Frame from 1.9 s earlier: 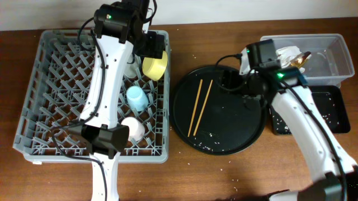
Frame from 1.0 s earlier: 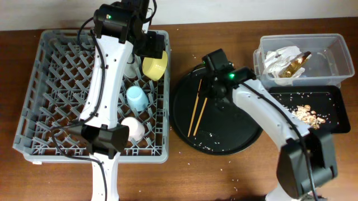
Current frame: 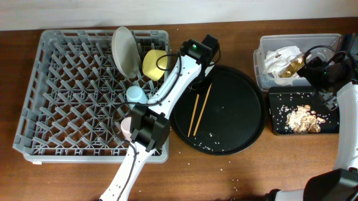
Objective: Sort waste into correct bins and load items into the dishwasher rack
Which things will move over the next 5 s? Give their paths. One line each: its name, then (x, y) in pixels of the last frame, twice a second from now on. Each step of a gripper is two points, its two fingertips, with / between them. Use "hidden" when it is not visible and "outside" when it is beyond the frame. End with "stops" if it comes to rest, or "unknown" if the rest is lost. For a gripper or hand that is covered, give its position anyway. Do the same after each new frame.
wooden chopstick: (195, 108) (195, 108) (183, 110) (171, 112) (161, 114) stops
wooden chopstick: (203, 108) (203, 108) (203, 108) (203, 108) (204, 108) (204, 108) (204, 108) (195, 89) (170, 69) (150, 87) (157, 101)
robot's left gripper: (191, 89)/(203, 94) (193, 96)/(201, 99) (197, 100)/(197, 100) (152, 74)/(152, 74) (152, 96)/(164, 96) (194, 95)/(209, 105) (196, 112)/(206, 121) (198, 116)/(198, 116) (154, 60)/(154, 60) (158, 95)/(158, 95) (156, 112)/(156, 112)

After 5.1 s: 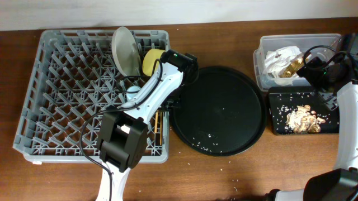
robot's left gripper: (157, 111)/(157, 111) (150, 96)/(159, 96) (123, 49)/(158, 46) (128, 47)/(163, 45) (129, 47)/(164, 45) (129, 47)/(164, 45) (129, 47)/(164, 45) (111, 35)/(147, 35) (75, 95)/(109, 95) (84, 130)/(115, 128) (83, 130)/(115, 128)
robot's right gripper: (303, 74)/(324, 97) (303, 74)/(324, 97) (303, 74)/(324, 97) (290, 71)/(312, 92) (256, 80)/(289, 81) (246, 122)/(274, 119) stops

